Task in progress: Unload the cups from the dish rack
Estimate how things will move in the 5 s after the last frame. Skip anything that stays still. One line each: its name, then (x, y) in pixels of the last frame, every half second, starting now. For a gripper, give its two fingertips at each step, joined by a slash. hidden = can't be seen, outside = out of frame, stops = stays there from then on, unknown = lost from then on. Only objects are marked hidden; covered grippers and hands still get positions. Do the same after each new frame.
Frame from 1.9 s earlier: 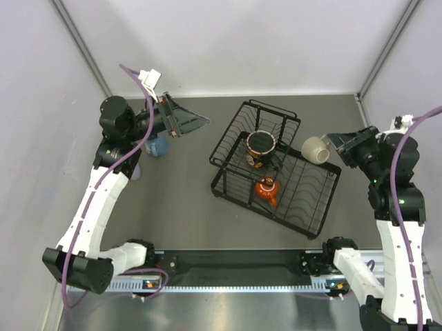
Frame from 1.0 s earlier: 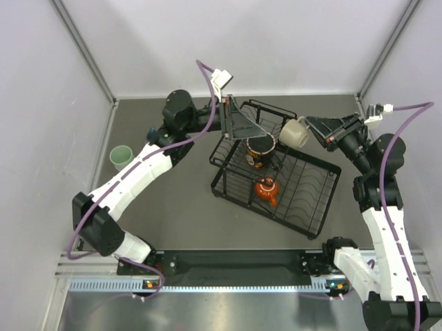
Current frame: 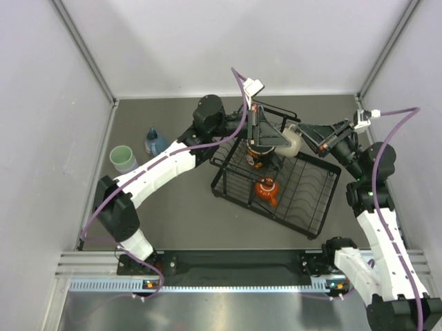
small beige cup: (288, 141) (252, 126) (215, 110) (164, 138) (156, 181) (155, 197) (155, 205) stops
robot's left gripper: (290, 142)/(290, 142) (285, 144)/(285, 144) (238, 113)/(239, 113) (170, 147)/(171, 147) (166, 179)/(166, 178) (161, 195)/(161, 195) (161, 202)/(162, 202) (159, 206)/(169, 198) (165, 187)/(182, 176) (173, 178)/(189, 169) (174, 178)/(190, 169)
robot's right gripper: (298, 125)/(298, 126) (302, 120)/(302, 131) (305, 126)/(310, 135) (303, 131)/(311, 139) (301, 136)/(311, 145) (303, 140)/(315, 149) (303, 146)/(316, 157) (301, 157)/(317, 167) (296, 182)/(310, 191) (284, 193)/(294, 195) (277, 197)/(287, 197)

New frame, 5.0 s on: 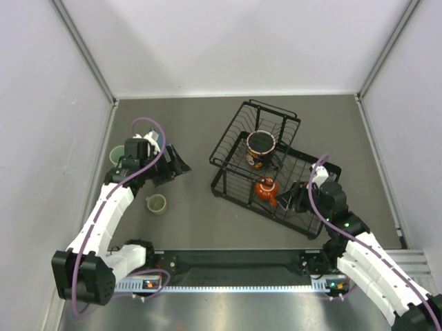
small orange cup: (267, 190) (267, 190) (267, 190) (267, 189) (268, 188) (269, 188) (273, 185) (277, 185) (289, 177) (306, 163) (312, 147)
robot's left gripper: (174, 178)/(190, 169) (174, 177)/(190, 169) (175, 177)/(191, 169) (175, 177)/(191, 169) (177, 177)/(192, 169) (177, 179)/(193, 170) (178, 178)/(193, 170) (179, 178)/(193, 170) (181, 170)/(194, 161) (188, 154)/(196, 145) (191, 119)/(188, 110)
robot's right gripper: (276, 197)/(286, 197) (273, 200)/(283, 199) (270, 200)/(280, 199) (274, 199)/(282, 199) (271, 199)/(281, 198) (273, 197)/(279, 197) (276, 195)/(278, 195) (280, 195)/(282, 195) (292, 184)/(294, 184) (311, 173)/(313, 174) (314, 160)/(315, 161)

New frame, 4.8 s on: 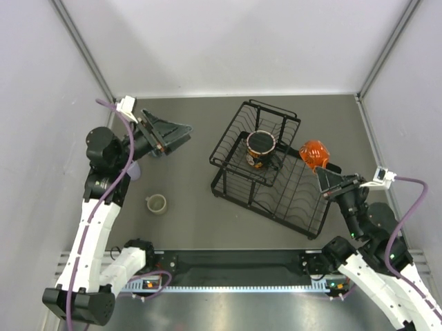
small orange cup: (314, 154) (306, 132) (284, 113) (278, 112) (263, 114) (226, 90) (199, 102) (192, 117) (196, 125) (200, 125) (202, 124)
robot's left gripper: (190, 135)/(192, 126) (227, 113)/(225, 102) (259, 114)/(258, 103) (275, 118)/(272, 105) (275, 113)/(275, 111) (255, 96)/(256, 94) (200, 85)/(202, 84) (198, 119)/(201, 118) (203, 129)/(205, 128) (206, 124)/(210, 123) (208, 120)/(216, 117)
robot's right gripper: (318, 166)/(319, 167) (311, 145)/(312, 146) (292, 128)/(292, 128) (285, 126)/(286, 126) (274, 134)/(274, 135) (286, 144)/(292, 138) (296, 161)/(307, 152) (294, 161)/(310, 156) (290, 160)/(308, 156) (294, 158)/(316, 156) (298, 155)/(322, 155)

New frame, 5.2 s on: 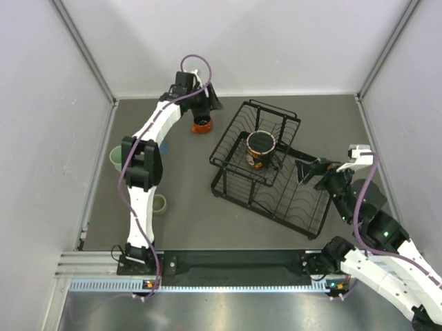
black skull mug with red interior: (261, 150) (261, 150) (261, 150) (261, 150) (261, 150) (261, 150) (261, 150) (267, 147) (270, 154) (288, 160) (309, 166)
robot's left gripper: (209, 113)/(222, 107) (187, 89)/(201, 79) (169, 110)/(181, 98) (171, 113)/(182, 100) (172, 113)/(182, 99) (171, 109)/(180, 96) (171, 110)/(179, 95) (170, 110)/(178, 95) (171, 111)/(178, 96) (171, 111)/(178, 97) (172, 119)/(179, 105)
robot's right gripper: (297, 159)/(322, 160) (296, 165)/(321, 169) (295, 168)/(307, 170) (286, 166)/(300, 163) (280, 164)/(291, 160) (276, 162)/(285, 160) (269, 161)/(278, 158) (274, 159)/(276, 158) (276, 166)/(278, 165) (291, 170)/(294, 170) (301, 183)/(304, 184)

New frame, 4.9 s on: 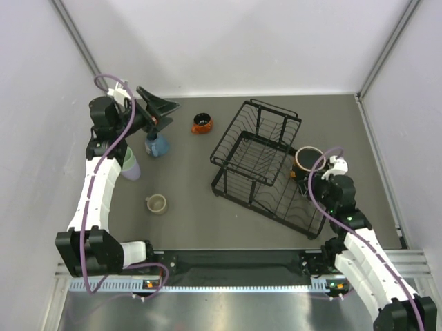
black skull mug with red interior: (308, 165) (319, 170) (318, 169) (318, 166) (322, 160) (328, 135) (315, 107) (291, 86) (285, 86) (272, 92) (267, 97)
robot's left gripper: (172, 118)/(179, 104) (173, 126)/(180, 113) (174, 127)/(180, 114) (173, 125)/(179, 113) (173, 113)/(177, 103) (199, 100)/(202, 91) (224, 94)/(225, 86) (249, 95)/(249, 87) (255, 88)/(253, 85) (260, 90)/(259, 90) (259, 99)/(259, 98)
robot's right gripper: (301, 182)/(304, 183) (306, 182)/(320, 188) (304, 185)/(315, 190) (308, 187)/(311, 188) (310, 182)/(313, 183) (318, 157)/(321, 158) (296, 127)/(298, 128) (271, 115)/(271, 116) (272, 118)/(271, 118) (261, 125)/(260, 125) (259, 124)/(262, 125)

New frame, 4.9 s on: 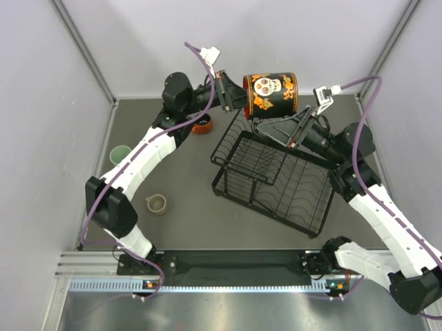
black skull mug with red interior: (270, 97) (244, 98) (213, 95) (204, 100) (202, 106) (203, 103) (204, 99) (204, 95) (205, 107) (201, 148) (204, 149)
robot's left gripper: (260, 97)/(260, 97) (231, 99)/(232, 99) (195, 98)/(197, 97) (189, 102)/(191, 102) (188, 110)/(191, 110) (189, 109)/(194, 108) (187, 105)/(193, 103) (186, 101)/(193, 99) (197, 86)/(197, 85) (177, 76)/(177, 76) (173, 118)/(182, 115)
robot's right gripper: (258, 125)/(259, 125) (274, 113)/(291, 115) (223, 85)/(250, 80) (204, 97)/(224, 91) (214, 95)/(216, 95) (215, 94)/(217, 93) (212, 89)/(215, 88) (211, 85)/(213, 84) (204, 97)/(212, 94) (204, 103)/(204, 103) (204, 95)/(210, 94)

